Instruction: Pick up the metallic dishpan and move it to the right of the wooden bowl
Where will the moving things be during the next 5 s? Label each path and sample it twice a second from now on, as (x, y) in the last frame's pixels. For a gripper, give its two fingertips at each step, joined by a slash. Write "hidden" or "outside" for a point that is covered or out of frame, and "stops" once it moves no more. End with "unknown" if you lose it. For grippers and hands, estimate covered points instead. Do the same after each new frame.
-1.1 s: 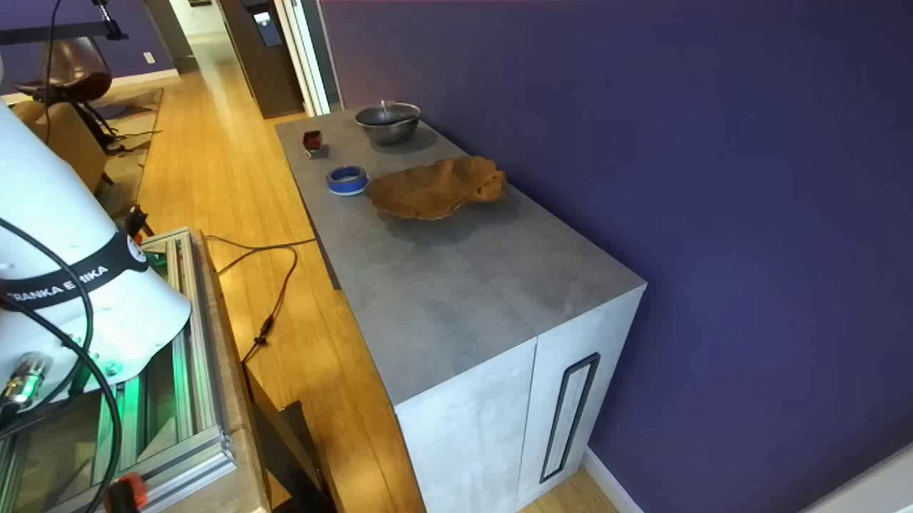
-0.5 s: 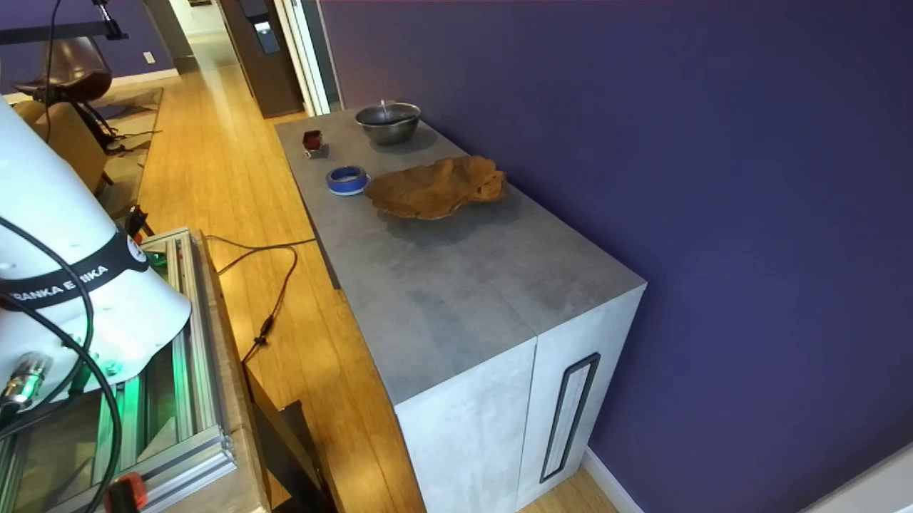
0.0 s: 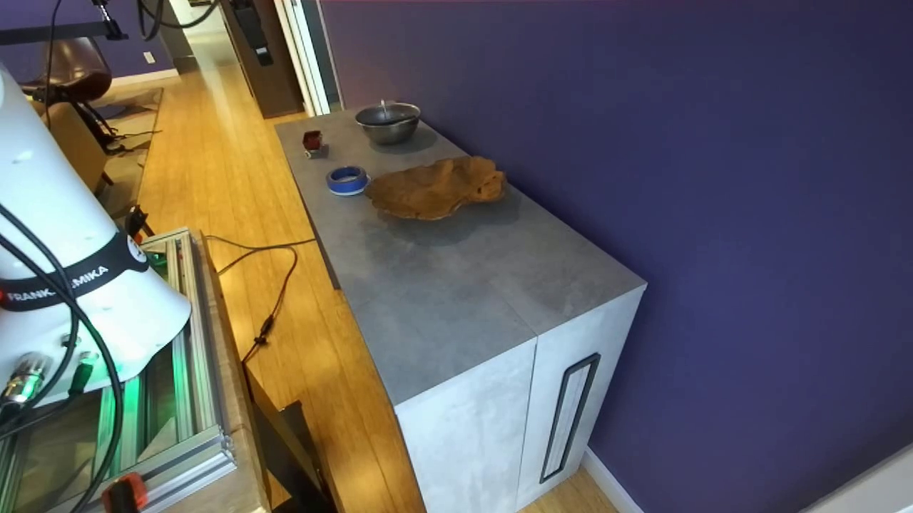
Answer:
gripper: (269, 63)/(259, 37) (295, 94)/(284, 72) (330, 106)/(315, 90) (330, 109)/(316, 92) (346, 126)/(332, 108) (384, 135)/(367, 114) (389, 139)/(377, 117) (387, 134)/(378, 113) (384, 137)/(379, 121) stops

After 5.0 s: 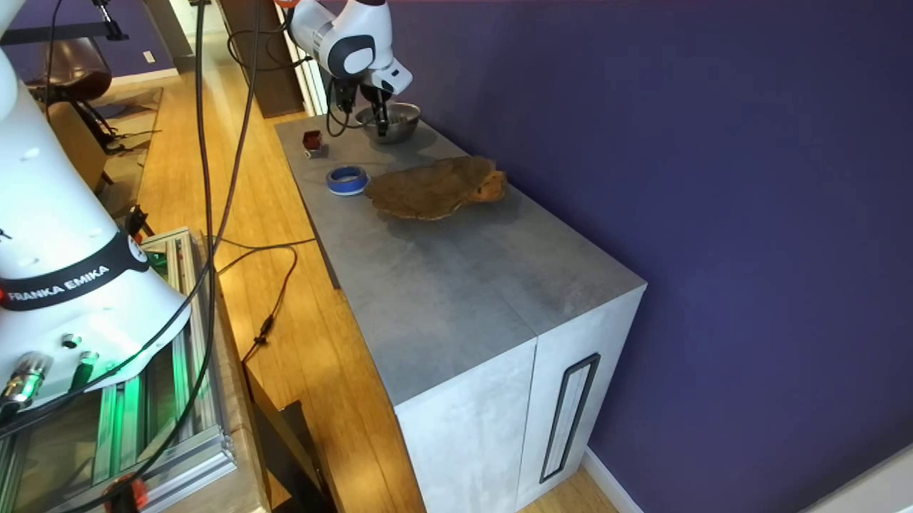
metal bowl: (387, 123) (381, 118) (388, 108) (380, 116) (373, 125) (383, 135) (444, 173) (503, 219) (522, 244) stops
gray calculator: (387, 120) hidden hidden hidden (371, 125) (383, 134) (443, 172) (496, 220) (514, 246) (516, 252) (519, 252)
white utensil: hidden hidden hidden hidden (357, 108) (357, 110) hidden (522, 197) (550, 225) (554, 233) (559, 232)
gripper: (382, 136)/(380, 128) (382, 135)/(382, 133) (392, 125)/(392, 123) (386, 125)/(385, 123) (371, 142)/(371, 139) (372, 153)/(372, 150) (424, 195)/(426, 192) (458, 246)/(461, 243) (458, 266)/(463, 263) (466, 262)/(471, 260) (480, 251)/(484, 249)

